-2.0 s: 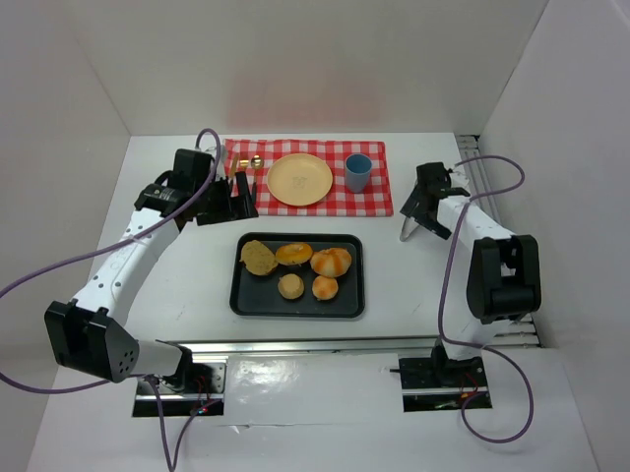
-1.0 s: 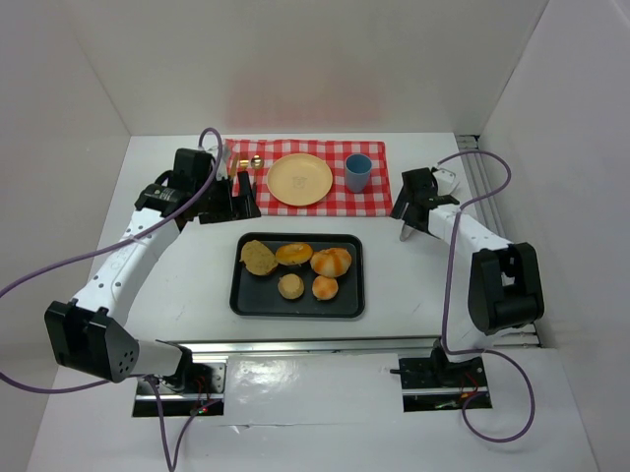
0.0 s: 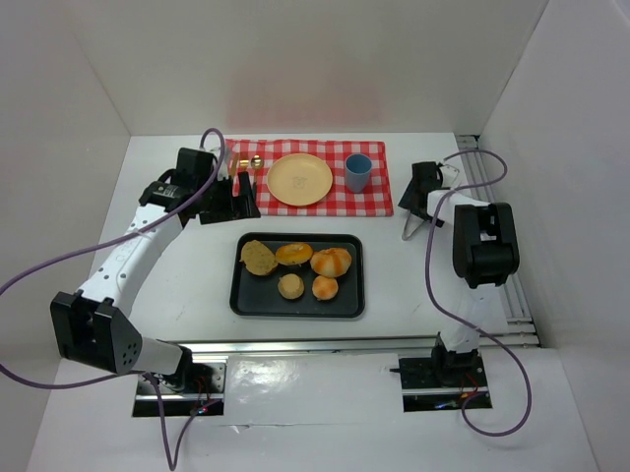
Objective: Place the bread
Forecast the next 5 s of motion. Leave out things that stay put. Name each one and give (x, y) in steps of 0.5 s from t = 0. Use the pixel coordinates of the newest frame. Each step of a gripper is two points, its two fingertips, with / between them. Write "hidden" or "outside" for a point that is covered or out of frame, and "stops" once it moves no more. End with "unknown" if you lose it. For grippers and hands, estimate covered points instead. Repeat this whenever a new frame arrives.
metal tongs: (421, 205) (418, 196) (382, 205) (322, 275) (316, 276) (313, 273) (310, 267) (311, 259) (308, 246) (317, 228) (318, 186)
orange glazed bagel: (293, 254) (293, 254) (293, 254) (293, 254) (293, 254) (293, 254) (287, 252) (284, 245) (279, 236) (288, 216) (297, 177)
robot's left gripper: (229, 218)/(259, 214) (230, 219)/(259, 215) (228, 201)/(258, 195) (214, 208)/(243, 200) (212, 215)/(241, 206) (210, 218)/(240, 208) (207, 218)/(237, 209) (206, 218)/(235, 209) (201, 217)/(230, 207) stops
robot's right gripper: (412, 208)/(436, 220) (419, 204)/(426, 208) (370, 210)/(378, 211) (319, 279)/(331, 276) (312, 279)/(332, 275) (308, 275)/(331, 273) (304, 270)/(323, 269) (308, 262)/(317, 262) (306, 250)/(315, 249) (316, 232)/(325, 232) (317, 186)/(325, 186)

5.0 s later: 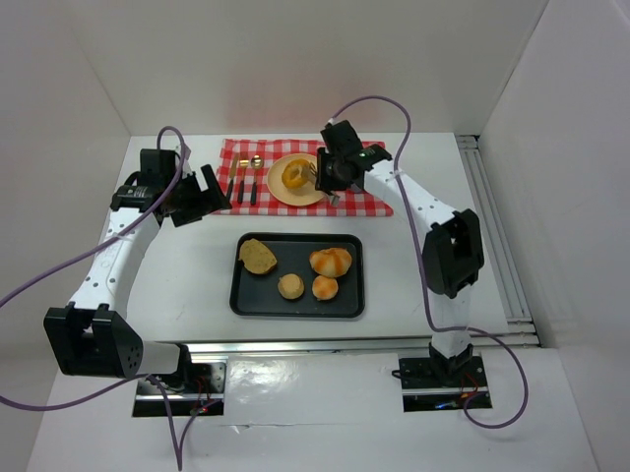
metal tongs: (318, 183) (321, 178) (316, 192) (295, 247) (294, 256) (310, 212) (310, 188) (316, 174) (360, 167) (430, 190) (417, 199)
orange glazed bagel: (297, 174) (303, 174) (312, 175) stops
slice of bread: (257, 257) (257, 257) (257, 257) (257, 257) (255, 254) (273, 200) (282, 177) (283, 171) stops
robot's right gripper: (317, 188)/(325, 188) (317, 184)/(329, 185) (314, 184)/(329, 184) (291, 263)/(305, 258) (295, 265)/(297, 264) (314, 207)/(317, 206) (308, 188)/(311, 188) (304, 175)/(316, 176) (370, 169)/(386, 172) (418, 192)/(432, 199) (408, 186)/(434, 200)

